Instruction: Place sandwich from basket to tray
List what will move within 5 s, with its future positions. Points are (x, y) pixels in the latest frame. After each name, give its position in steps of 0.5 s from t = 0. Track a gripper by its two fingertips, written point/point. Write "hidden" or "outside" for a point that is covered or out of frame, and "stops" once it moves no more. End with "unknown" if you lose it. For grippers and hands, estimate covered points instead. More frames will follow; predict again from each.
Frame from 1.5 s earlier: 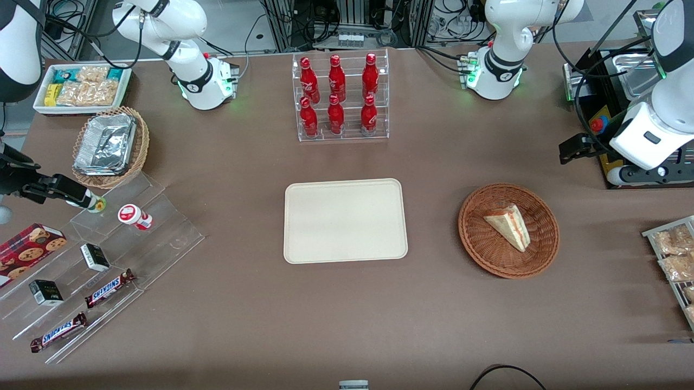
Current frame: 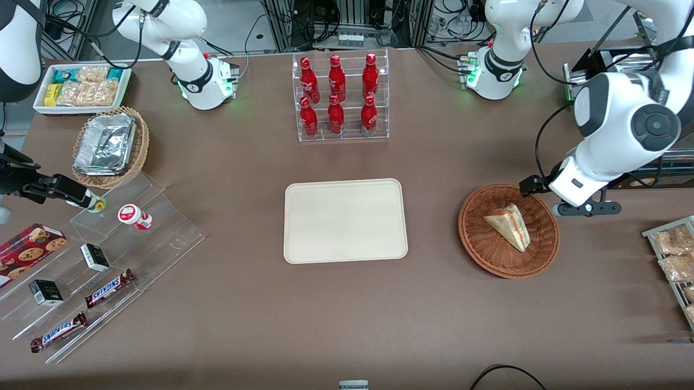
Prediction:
triangular sandwich: (510, 226) (510, 226) (510, 226) (510, 226) (510, 226) (510, 226) (510, 226) (510, 226) (502, 218) (463, 218) (417, 220)
gripper: (525, 194)/(560, 193) (519, 201)/(551, 196) (519, 212)/(544, 196) (513, 218)/(534, 199) (502, 222)/(523, 203) (499, 226)/(520, 208) (497, 226)/(517, 208) (502, 220)/(509, 214) (500, 209)/(504, 206) (463, 203)/(467, 201) (411, 201)/(416, 200)

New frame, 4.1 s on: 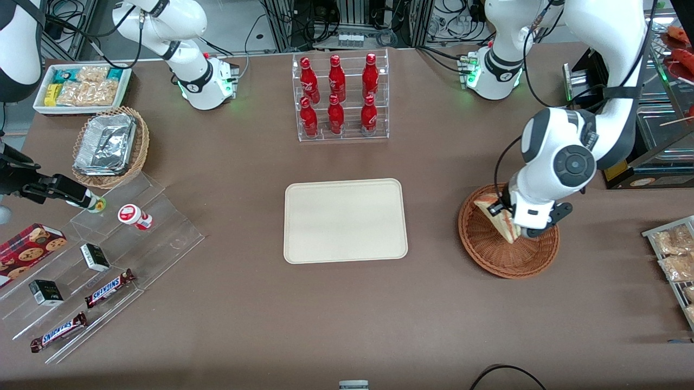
triangular sandwich: (500, 217) (454, 219) (409, 220) (371, 220) (352, 219) (349, 217) stops
gripper: (495, 207)/(500, 204) (451, 202)/(456, 200) (402, 201)/(407, 200) (366, 203)/(370, 202) (346, 205)/(351, 204) (344, 203)/(349, 202) (340, 203)/(350, 201) (327, 203)/(355, 199) (333, 199)/(365, 193) (379, 204)/(413, 199) (445, 207)/(482, 205)

